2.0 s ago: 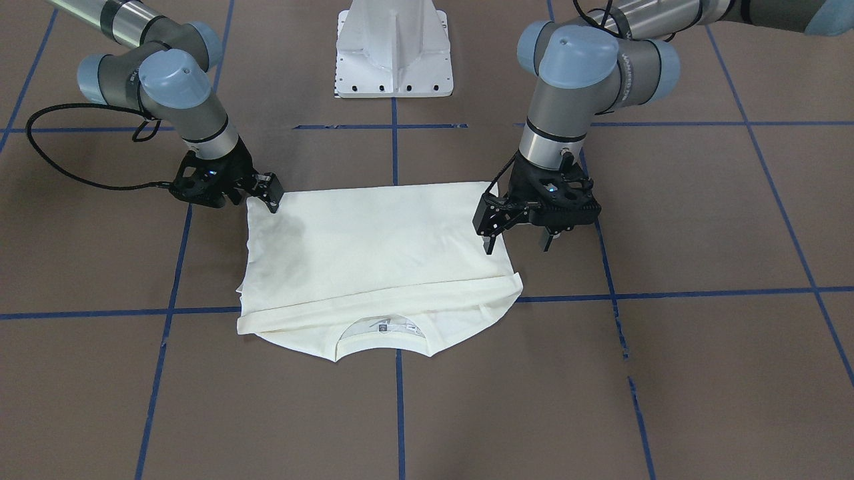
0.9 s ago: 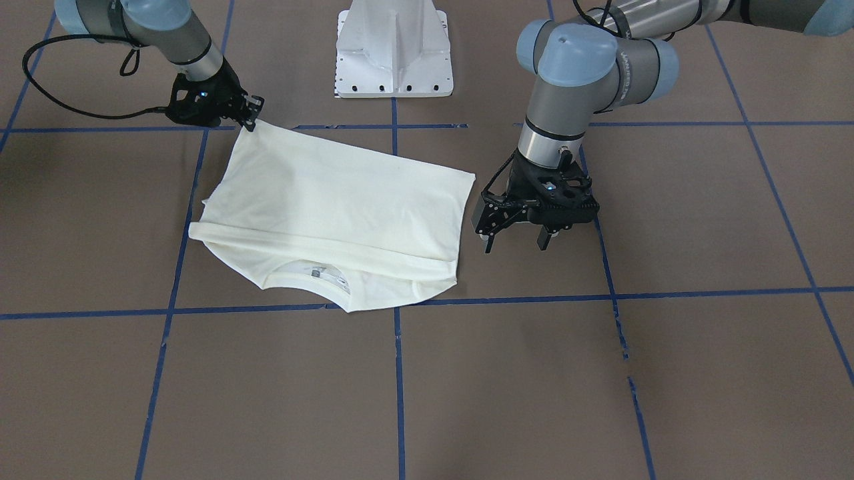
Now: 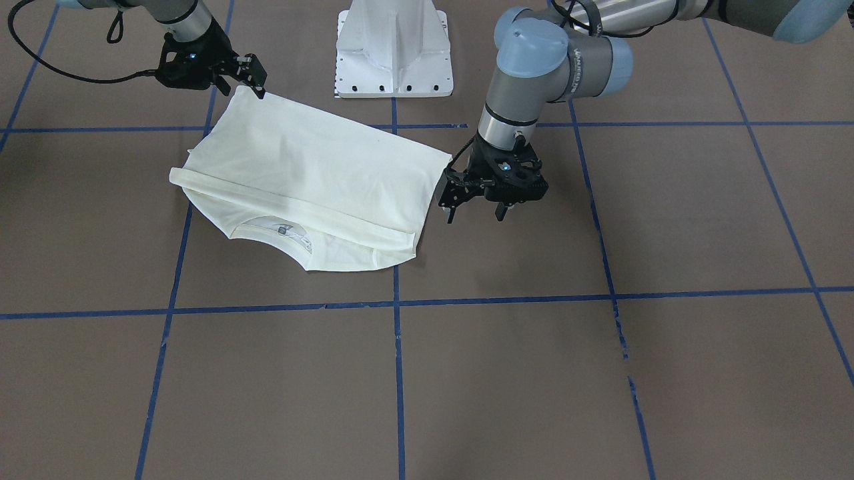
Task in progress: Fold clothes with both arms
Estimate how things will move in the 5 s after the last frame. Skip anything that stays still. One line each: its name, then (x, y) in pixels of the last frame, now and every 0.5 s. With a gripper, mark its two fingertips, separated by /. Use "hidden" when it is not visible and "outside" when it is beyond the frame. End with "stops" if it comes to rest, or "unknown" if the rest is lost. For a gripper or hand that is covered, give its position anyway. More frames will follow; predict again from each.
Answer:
white T-shirt: (312, 181) (312, 181) (312, 181) (312, 182) (311, 183) (325, 197) (354, 226) (383, 255) (390, 265) (395, 274) (396, 277)
robot's left gripper: (499, 221)/(452, 223) (461, 165)/(424, 170) (458, 153)/(426, 160) (453, 151)/(426, 158) (444, 159)/(436, 161) (450, 180)/(450, 180) (473, 257)/(473, 257) (481, 339)/(480, 339) (477, 375)/(476, 375) (484, 381)/(475, 382) (505, 365)/(456, 369)
robot's right gripper: (261, 96)/(232, 93) (263, 119)/(226, 117) (267, 123)/(229, 121) (267, 123)/(229, 121) (265, 124)/(228, 122) (271, 124)/(233, 123) (271, 125)/(234, 124) (271, 125)/(234, 125) (272, 126)/(234, 126) (272, 128)/(234, 127) (282, 144)/(243, 141)

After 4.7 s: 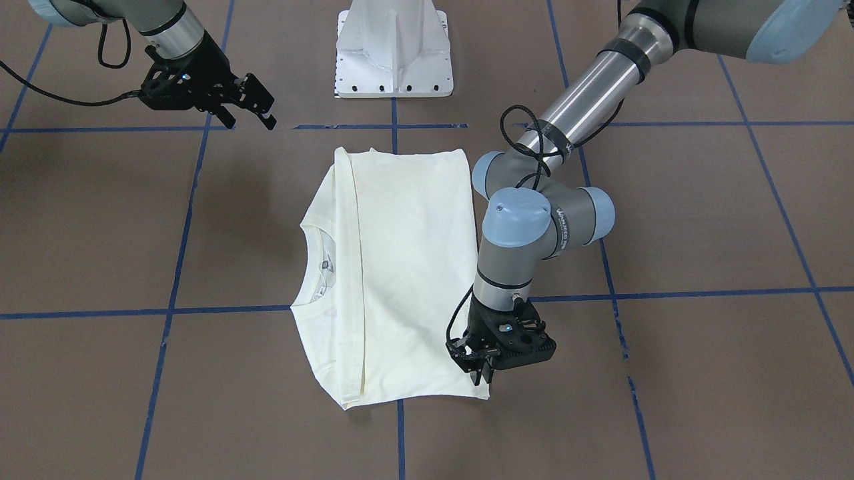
robot's left gripper: (493, 380)/(467, 385) (515, 350)/(463, 350) (542, 304)/(489, 299) (544, 294)/(491, 289) (541, 292)/(489, 286) (539, 291)/(487, 285) (538, 290)/(486, 285) (533, 288)/(481, 282) (530, 286)/(478, 280) (527, 286)/(476, 279) (524, 282)/(472, 274)
robot's right gripper: (271, 132)/(234, 130) (298, 152)/(256, 147) (336, 166)/(291, 163) (360, 170)/(315, 169) (365, 174)/(322, 172) (355, 172)/(312, 169) (347, 174)/(304, 171) (332, 177)/(288, 173) (305, 177)/(259, 172) (310, 200)/(260, 199) (333, 229)/(281, 232)

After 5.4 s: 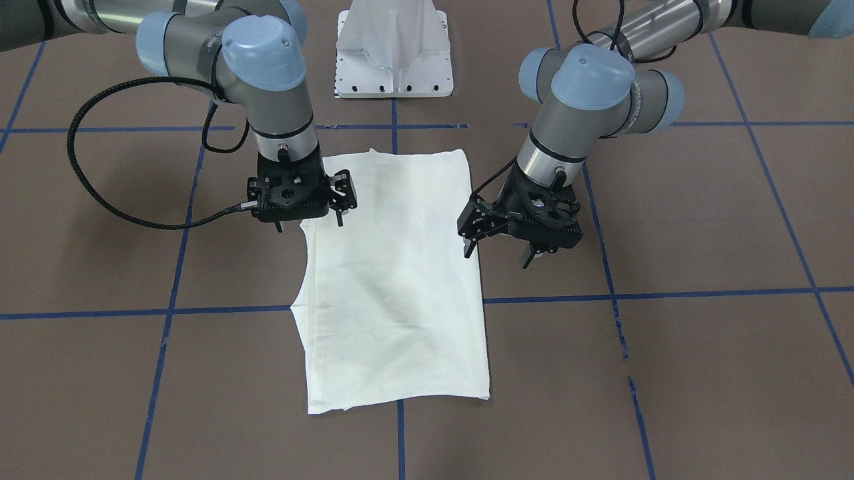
robot's left gripper: (520, 266)/(468, 256) (517, 260)/(466, 248) (492, 224)/(445, 213) (480, 181)/(440, 183) (469, 154)/(438, 158) (465, 153)/(438, 157) (469, 157)/(444, 161) (468, 159)/(447, 162) (460, 162)/(457, 163) (456, 155)/(455, 155) (451, 147)/(450, 147)
robot's right gripper: (338, 224)/(283, 229) (314, 232)/(259, 236) (304, 210)/(250, 215) (299, 184)/(247, 189) (303, 178)/(252, 182) (304, 178)/(253, 182) (304, 177)/(253, 182) (304, 176)/(253, 181) (304, 176)/(253, 180) (310, 171)/(260, 173) (338, 155)/(296, 146)

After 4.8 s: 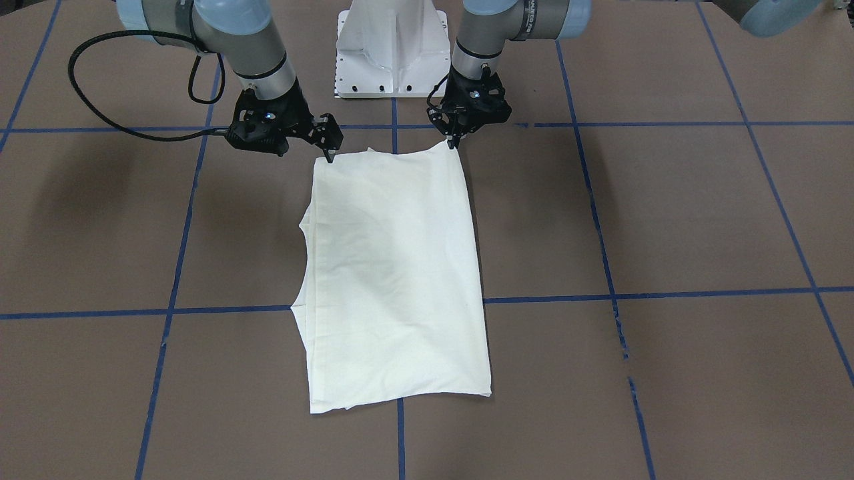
white T-shirt: (394, 277) (394, 277) (394, 277) (394, 277) (394, 277) (394, 277) (394, 277) (394, 277) (394, 277) (394, 277) (387, 238)
robot's left gripper: (452, 148)/(451, 148) (451, 147)/(450, 147) (451, 148)/(450, 148) (450, 148)/(449, 148) (449, 148)/(448, 148) (448, 148)/(447, 148) (449, 148)/(447, 148) (449, 148)/(448, 148) (448, 147)/(447, 147) (447, 145)/(446, 145) (440, 122)/(439, 122)
robot's right gripper: (329, 161)/(283, 156) (346, 155)/(310, 141) (347, 164)/(314, 146) (351, 173)/(319, 154) (352, 175)/(320, 156) (349, 174)/(318, 155) (348, 175)/(318, 157) (340, 173)/(327, 165) (337, 172)/(335, 171) (340, 171)/(338, 169) (335, 133)/(333, 132)

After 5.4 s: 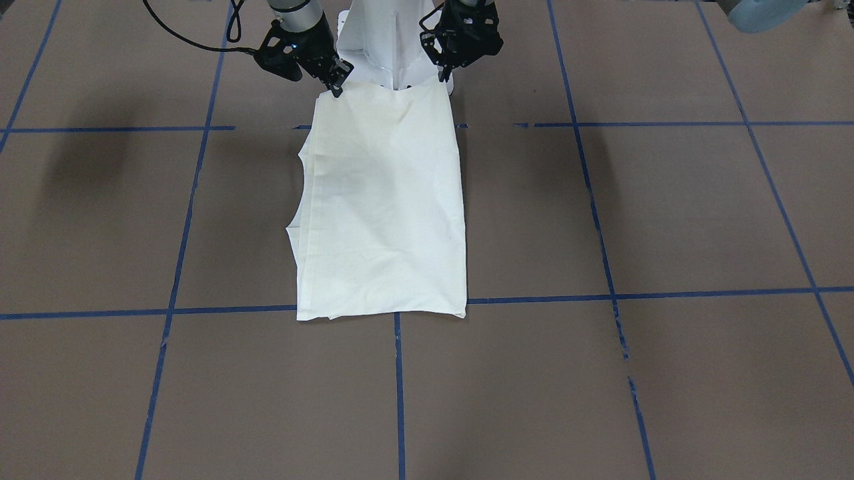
white T-shirt: (382, 205) (384, 203) (384, 215) (383, 240) (385, 257) (387, 271) (384, 278) (378, 281) stops
robot's left gripper: (442, 82)/(441, 82) (437, 67)/(436, 67) (432, 114)/(430, 114) (438, 179)/(436, 179) (443, 220)/(442, 220) (450, 257)/(449, 257) (516, 310)/(497, 310) (506, 290)/(464, 283) (481, 248)/(441, 234) (448, 229)/(410, 213) (426, 228)/(388, 213)
robot's right gripper: (338, 96)/(336, 96) (336, 104)/(334, 104) (323, 152)/(321, 151) (324, 212)/(322, 211) (327, 275)/(325, 274) (332, 316)/(330, 314) (333, 345)/(305, 326) (316, 354)/(274, 328) (270, 350)/(223, 327) (246, 349)/(197, 328) (239, 351)/(189, 330)

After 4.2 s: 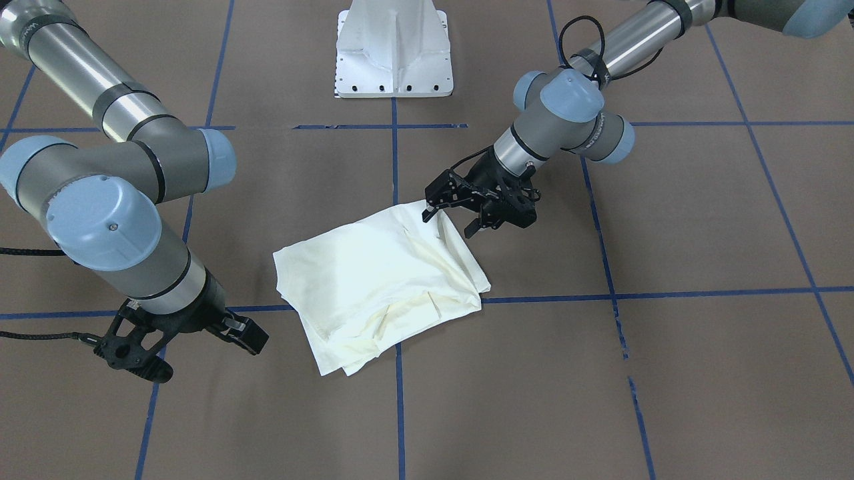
robot's left gripper: (462, 235)/(423, 220) (437, 230)/(399, 215) (420, 222)/(382, 207) (411, 198)/(375, 180) (423, 165)/(388, 142) (504, 219)/(464, 197) (722, 289)/(663, 268) outside outside outside outside
robot's right gripper: (254, 348)/(205, 326) (243, 351)/(193, 329) (235, 353)/(185, 330) (223, 358)/(172, 336) (208, 360)/(157, 339) (137, 348)/(80, 335) outside outside outside outside outside

